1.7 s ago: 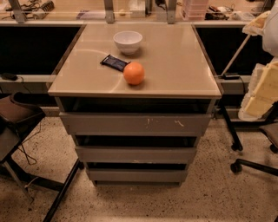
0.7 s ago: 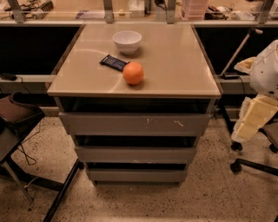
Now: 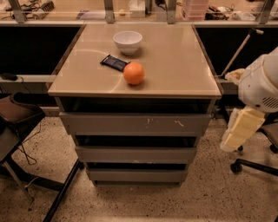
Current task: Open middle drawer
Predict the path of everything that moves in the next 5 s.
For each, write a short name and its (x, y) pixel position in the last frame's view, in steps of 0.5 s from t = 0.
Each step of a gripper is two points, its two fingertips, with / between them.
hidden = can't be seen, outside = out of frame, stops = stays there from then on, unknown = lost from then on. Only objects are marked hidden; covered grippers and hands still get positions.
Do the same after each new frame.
robot gripper: (226, 76)/(226, 148) (186, 115)/(180, 183) (167, 136)/(157, 197) (160, 149)/(146, 199) (152, 161)/(135, 201) (154, 156)/(137, 195) (156, 147)/(139, 184) (159, 139)/(141, 174) (161, 140)/(141, 174) (162, 140)/(141, 173) (159, 140)/(139, 171)

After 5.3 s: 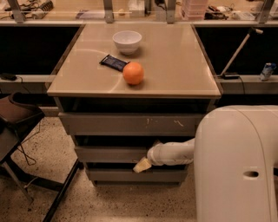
robot gripper: (157, 141)/(136, 170) (156, 141)/(137, 167) (156, 142)/(139, 164) (156, 142)/(141, 160) (155, 144)/(144, 157) (153, 144)/(143, 156) (150, 144)/(142, 156) (150, 147)/(141, 159) (149, 148)/(141, 161) (149, 150)/(141, 162) (149, 152)/(141, 165)

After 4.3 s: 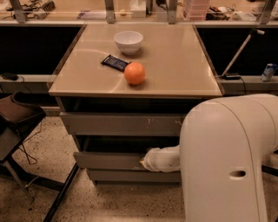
gray drawer: (135, 153) (135, 154) (135, 155) (135, 156) (134, 157) (134, 157) (134, 158) stops
robot gripper: (149, 149)/(141, 162) (149, 151)/(141, 164) (149, 154)/(140, 166) (149, 156)/(140, 168) (149, 157)/(140, 169) (148, 159)/(140, 170) (148, 159)/(140, 171) (148, 160)/(140, 172) (148, 162)/(141, 174) (147, 163)/(141, 175) (147, 164)/(141, 175)

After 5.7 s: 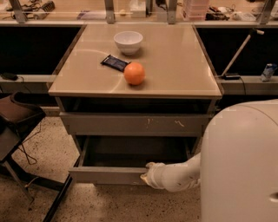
robot gripper: (147, 165)/(141, 176) (147, 165)/(141, 177) (147, 166)/(142, 178) (147, 168)/(142, 179) (147, 169)/(142, 180) (146, 170)/(141, 181) (146, 171)/(142, 182) (147, 171)/(142, 183) stops

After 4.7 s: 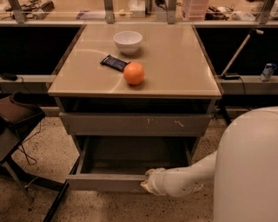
gray drawer: (133, 164) (133, 164) (133, 165) (133, 165) (132, 165) (132, 166) (132, 167) (132, 168) (132, 169) stops
robot gripper: (146, 173)/(141, 184) (146, 174)/(141, 185) (146, 175)/(141, 186) (146, 176)/(141, 187) (146, 176)/(141, 188) (147, 177)/(141, 189) (148, 179)/(141, 191) (149, 180)/(142, 193) (149, 181)/(141, 194) (149, 182)/(141, 196) (149, 185)/(142, 199)

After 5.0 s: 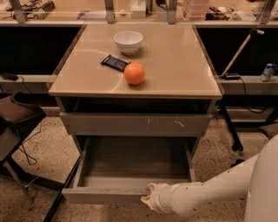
gray drawer: (132, 170) (132, 171) (132, 171) (132, 172) (132, 173) (131, 174) (131, 175) stops
robot gripper: (149, 185)/(142, 199) (149, 185)/(142, 199) (149, 187)/(142, 201) (149, 189)/(142, 203) (149, 191)/(142, 205) (148, 192)/(142, 206) (148, 194)/(142, 208) (148, 197)/(142, 211) (147, 198)/(142, 212) stops

